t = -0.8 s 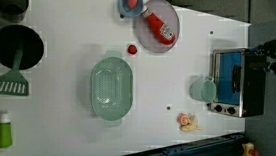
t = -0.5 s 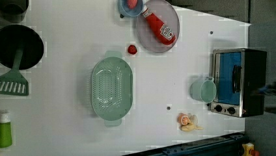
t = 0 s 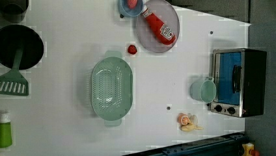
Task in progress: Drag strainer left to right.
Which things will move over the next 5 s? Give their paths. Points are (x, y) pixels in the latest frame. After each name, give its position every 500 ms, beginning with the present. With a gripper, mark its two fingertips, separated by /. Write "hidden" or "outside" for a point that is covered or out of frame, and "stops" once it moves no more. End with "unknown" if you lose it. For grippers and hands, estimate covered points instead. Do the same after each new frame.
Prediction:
green oval strainer: (111, 89) (111, 89) (111, 89) (111, 89) (119, 91) (120, 90) (121, 89) (128, 85) (140, 87) (153, 88) (169, 85)
black robot gripper: outside (174, 89)/(193, 109) (137, 90)/(149, 113) (108, 81)/(115, 103) (119, 86)/(121, 103) (121, 82)/(123, 101) (124, 79)/(125, 98) (131, 74)/(131, 94) (143, 76)/(143, 95) (156, 78)/(156, 96) (170, 76)/(170, 93)

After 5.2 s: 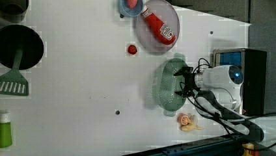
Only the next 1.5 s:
black robot gripper: (173, 75)/(174, 92) (178, 77)/(179, 94) (196, 74)/(201, 92) (210, 71)/(216, 90)

